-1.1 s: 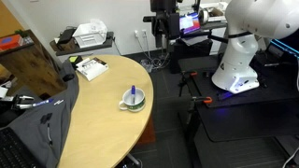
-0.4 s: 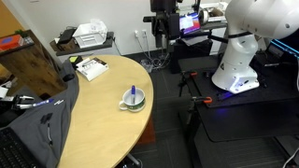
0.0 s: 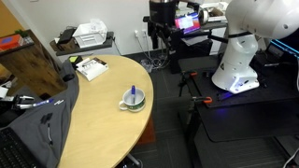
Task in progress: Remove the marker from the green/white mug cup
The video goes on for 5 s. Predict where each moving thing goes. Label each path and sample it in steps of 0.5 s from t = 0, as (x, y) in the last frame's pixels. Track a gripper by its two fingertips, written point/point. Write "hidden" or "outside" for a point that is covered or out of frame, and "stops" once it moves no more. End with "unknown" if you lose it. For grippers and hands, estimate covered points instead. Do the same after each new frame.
gripper: (155, 49)/(169, 59) (142, 61)/(159, 71) (129, 69)/(148, 74) (128, 70)/(147, 75) (129, 82)/(147, 84) (126, 92)/(141, 90) (130, 97)/(142, 94) (129, 98)/(138, 96) (128, 99)/(136, 97) (131, 97)/(134, 96) (130, 89)/(134, 88)

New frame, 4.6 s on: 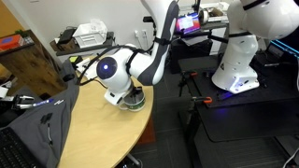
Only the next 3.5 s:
marker with blue cap: (134, 97) (131, 93) (128, 89) (122, 87) (113, 86) (107, 88) (105, 92) (102, 96)
gripper: (131, 96)/(134, 96) (130, 87)/(133, 86) (129, 82)/(132, 82) (127, 84)/(130, 85) (116, 81)/(119, 82) (106, 87)/(109, 88) (106, 93)/(110, 94) (104, 82)/(116, 84)

